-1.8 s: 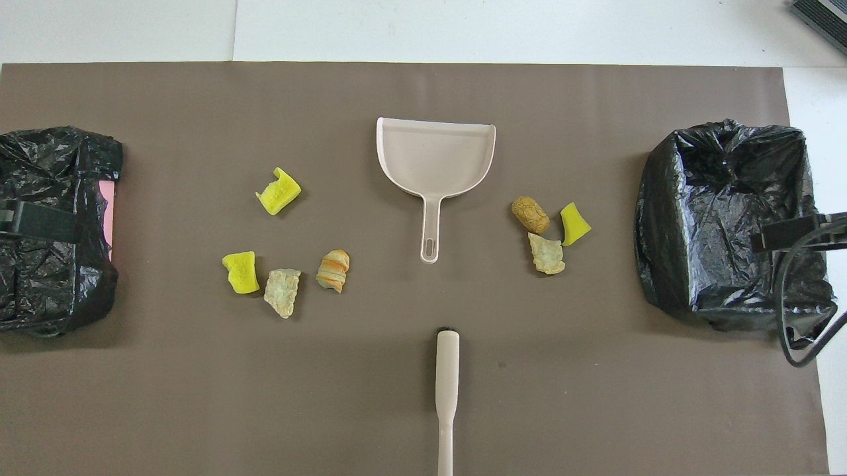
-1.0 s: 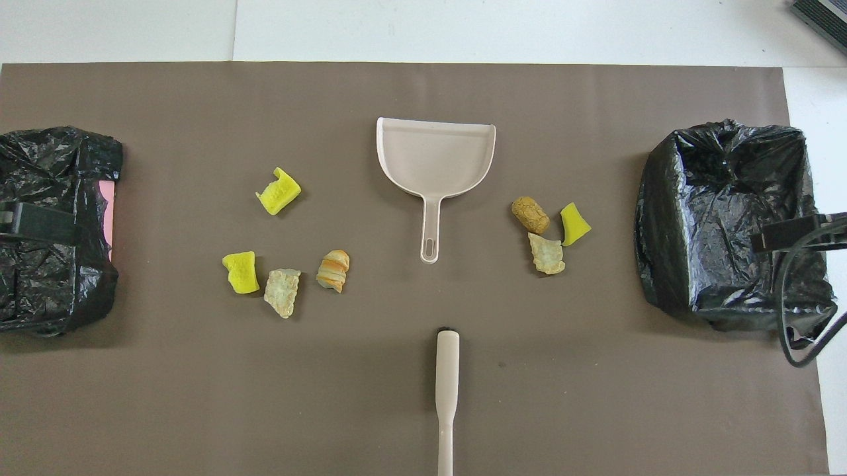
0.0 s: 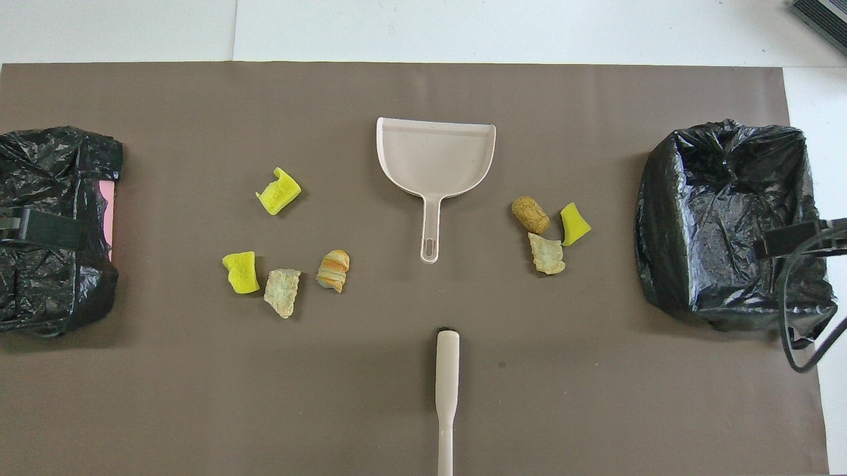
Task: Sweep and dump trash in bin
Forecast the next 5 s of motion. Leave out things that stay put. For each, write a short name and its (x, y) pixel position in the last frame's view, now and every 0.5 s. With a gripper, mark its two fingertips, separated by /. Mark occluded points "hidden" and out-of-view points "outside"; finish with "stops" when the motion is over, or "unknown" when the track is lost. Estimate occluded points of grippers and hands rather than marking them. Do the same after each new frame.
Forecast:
beige hand brush: (447, 406) (447, 406) (447, 406) (447, 406) (447, 406) (447, 406) (447, 406) (444, 406) (432, 405) (378, 392) (273, 342)
robot's left gripper: (84, 253)/(0, 250) (180, 307)/(102, 296) (330, 360)/(261, 355) (396, 403)/(333, 399) (449, 444)/(393, 439) (468, 455)/(416, 450) (469, 463)/(424, 458) (453, 460)/(438, 458) (426, 467)/(412, 466) (364, 448)/(348, 450) (292, 388)/(277, 393)
robot's right gripper: (838, 243)/(765, 248) (839, 241)/(765, 246) (834, 244)/(761, 249) (728, 233)/(663, 240) (591, 220)/(536, 222) (507, 211)/(455, 206) (465, 209)/(414, 206) (453, 228)/(404, 227) (444, 231)/(415, 230) (438, 228)/(422, 228) (449, 232)/(432, 233)

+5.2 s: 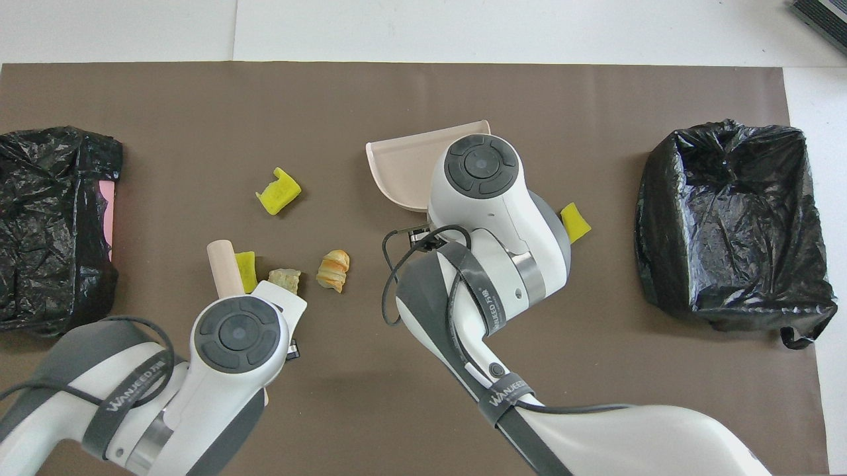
beige dustpan: (435, 180) (449, 205) (453, 241) (445, 276) (427, 283) (409, 286) (409, 286) (409, 286) (409, 286) (409, 286) (415, 282)
beige hand brush: (238, 319) (200, 321) (222, 325) (266, 321) (289, 319) (332, 317) (368, 324) (301, 261) (226, 201) (220, 209) (271, 250)
yellow sponge scrap with a notch: (278, 193) (278, 193) (278, 193) (278, 193) (278, 193) (278, 193) (278, 193) (278, 193) (278, 193) (278, 193) (325, 234)
rectangular yellow sponge scrap: (241, 271) (241, 271) (241, 271) (280, 269) (308, 268) (357, 267) (410, 278) (415, 279) (416, 279) (416, 279) (421, 275)
large pale bread chunk: (282, 292) (282, 292) (282, 292) (302, 294) (324, 297) (371, 299) (411, 312) (406, 307) (405, 307) (405, 307) (411, 302)
orange striped croissant piece: (333, 270) (333, 270) (333, 270) (337, 269) (349, 266) (378, 255) (411, 250) (412, 255) (412, 255) (412, 255) (419, 251)
robot's left gripper: (260, 365)/(244, 371) (225, 359)/(210, 366) (258, 363)/(243, 368) (290, 363)/(276, 366) (306, 354)/(293, 357) (348, 368)/(335, 367) (368, 369)/(354, 366) (295, 311)/(281, 308) (209, 247)/(195, 241) (191, 247)/(181, 239) (237, 284)/(227, 274)
robot's right gripper: (457, 242)/(440, 245) (515, 257)/(502, 269) (530, 277)/(524, 294) (523, 293)/(519, 310) (496, 301)/(492, 317) stops

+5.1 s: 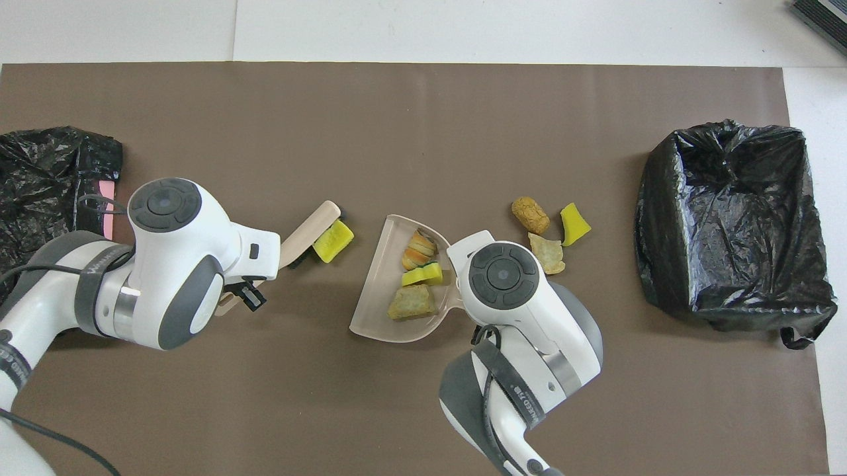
beige dustpan: (416, 282) (418, 278) (415, 279) (415, 283) (410, 275) (411, 272) (422, 261) (448, 241) (538, 205) (707, 185) (778, 200)
beige hand brush: (278, 255) (312, 279) (326, 286) (311, 280) (328, 309) (327, 337) (316, 346) (308, 346) (329, 349) (381, 392) (390, 405)
yellow sponge scrap with a notch: (331, 239) (361, 260) (372, 261) (357, 249) (375, 263) (381, 286) (385, 280) (404, 258) (489, 221) (652, 203) (714, 228)
rectangular yellow sponge scrap: (422, 275) (425, 271) (420, 274) (422, 277) (416, 275) (419, 279) (427, 266) (457, 243) (547, 208) (714, 191) (779, 201)
large pale bread chunk: (412, 301) (414, 298) (408, 300) (410, 304) (401, 300) (403, 306) (416, 295) (444, 272) (530, 236) (694, 219) (763, 233)
orange striped croissant piece: (420, 250) (422, 247) (419, 249) (420, 252) (411, 247) (412, 247) (424, 236) (453, 215) (542, 181) (703, 161) (762, 172)
robot's left gripper: (247, 291)/(238, 282) (313, 333)/(303, 324) (300, 325)/(288, 320) (296, 322)/(283, 318) (328, 359)/(315, 353) (311, 388)/(297, 383) (299, 395)/(284, 390) (299, 391)/(284, 387) (344, 398)/(329, 397) (393, 447)/(379, 448) (402, 459)/(388, 460)
robot's right gripper: (492, 300)/(487, 316) (489, 300)/(484, 316) (490, 308)/(484, 323) (492, 306)/(487, 321) (478, 299)/(472, 314) (479, 295)/(474, 310) (503, 274)/(498, 290) (529, 260)/(524, 275) (655, 220)/(649, 237) (813, 218)/(807, 236) outside

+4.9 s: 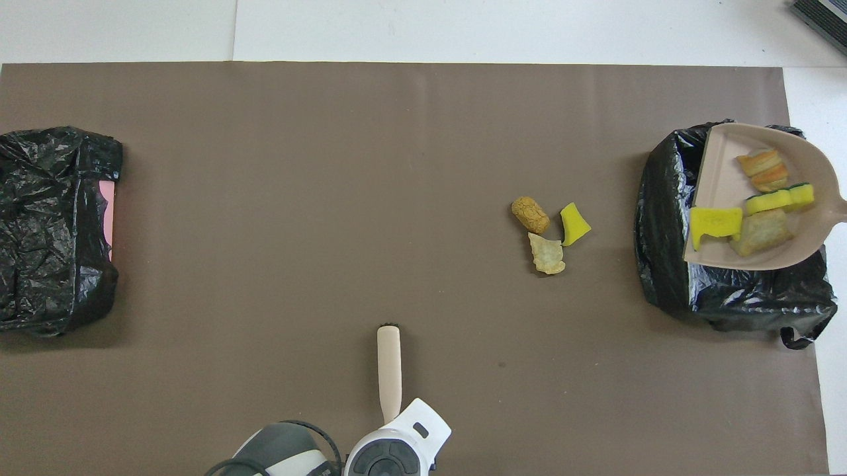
beige dustpan: (776, 198) (789, 210) (786, 212) (795, 224) (823, 231) (807, 227) (737, 195) (604, 172) (495, 170) (446, 175) (414, 177)
yellow sponge scrap with a notch: (715, 225) (713, 243) (713, 243) (719, 247) (717, 245) (716, 241) (716, 241) hidden (716, 241) stops
rectangular yellow sponge scrap: (779, 200) (779, 206) (773, 206) (776, 221) (749, 214) (752, 213) (752, 212) hidden (752, 212) stops
large pale bread chunk: (762, 231) (766, 242) (765, 243) (774, 258) (756, 260) (762, 258) (764, 259) hidden (765, 259) stops
orange striped croissant piece: (764, 169) (753, 184) (739, 188) (718, 202) (715, 210) (717, 210) hidden hidden (717, 210) stops
robot's left gripper: (403, 459)/(388, 459) (402, 457)/(384, 458) (411, 421)/(359, 423) (393, 306)/(339, 304) (246, 200)/(179, 191) (119, 207)/(38, 196) (85, 238)/(0, 229) (57, 234)/outside stops
robot's right gripper: outside outside outside outside outside outside outside/(844, 217) (656, 225)/(641, 240) (497, 247)/(480, 252) (431, 235)/(414, 235) (406, 243)/(390, 242)

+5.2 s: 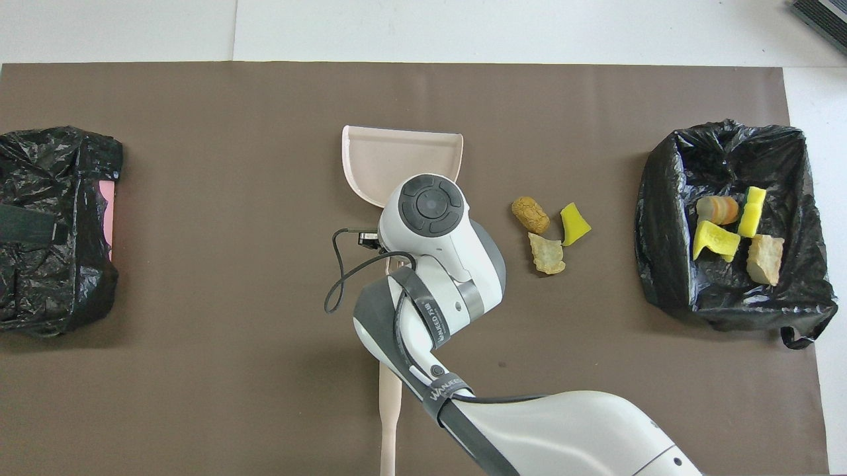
beige hand brush: (390, 409) (390, 409) (390, 409) (390, 409) (390, 409) (390, 409) (391, 409) (400, 406) (421, 396) (491, 355) (587, 279)
robot's left gripper: (56, 237)/outside (56, 237)/outside (56, 237)/outside (56, 237)/outside (75, 239)/outside (225, 259)/(153, 237) (358, 264)/(301, 246) (409, 258)/(360, 246) (408, 244)/(360, 236) (398, 241)/(371, 236) (382, 232)/(366, 228)
robot's right gripper: (397, 245)/(381, 243) (410, 251)/(367, 247) (440, 330)/(382, 331) (455, 421)/(398, 427) (425, 456)/(371, 459) (421, 448)/(370, 450) (405, 445)/(385, 446) (405, 441)/(392, 441) (458, 417)/(443, 417) (532, 359)/(517, 359) (614, 291)/(599, 294)

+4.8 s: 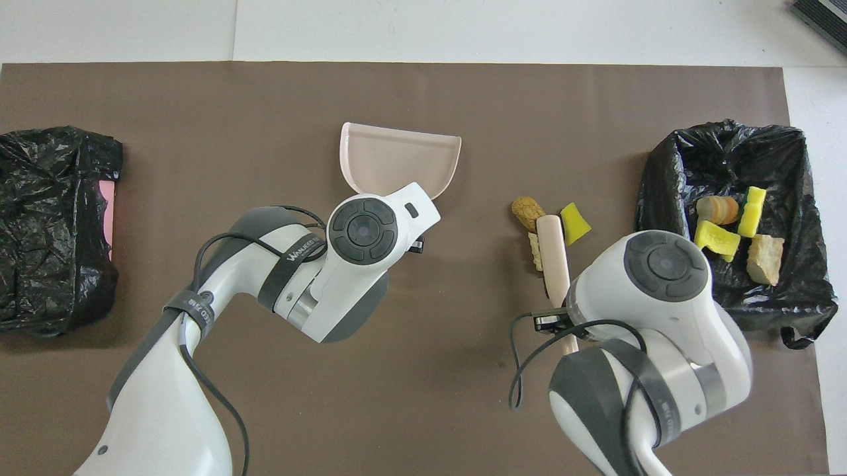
beige dustpan: (398, 178) (389, 169) (399, 211) (414, 229) (424, 238) stops
beige hand brush: (561, 299) (619, 256) (627, 246) (629, 246) (625, 251) (587, 273) (527, 290) (479, 298) (520, 257) (538, 232) (483, 258)
brown oval bread piece: (531, 214) (531, 214) (531, 214) (531, 214) (529, 214) (523, 214) (497, 209) (486, 207) (486, 208) (475, 212) (438, 222)
yellow sponge wedge: (574, 223) (574, 223) (574, 223) (574, 223) (570, 224) (552, 228) (499, 235) (451, 241) (436, 240) (437, 237) (414, 238)
small pale bread chunk: (547, 254) (547, 254) (547, 254) (547, 254) (544, 255) (532, 260) (498, 270) (449, 276) (435, 276) stops
robot's left gripper: (392, 237)/(376, 235) (351, 234)/(337, 224) (339, 244)/(332, 229) (348, 257)/(344, 241) (356, 267)/(352, 251) stops
robot's right gripper: (586, 316)/(571, 318) (648, 270)/(634, 273) (647, 264)/(633, 269) (651, 265)/(638, 270) (648, 267)/(635, 272) (607, 293)/(594, 295) (525, 313)/(512, 314) (478, 327)/(466, 326) (534, 282)/(520, 284) (561, 241)/(548, 246) (498, 278)/(486, 282)

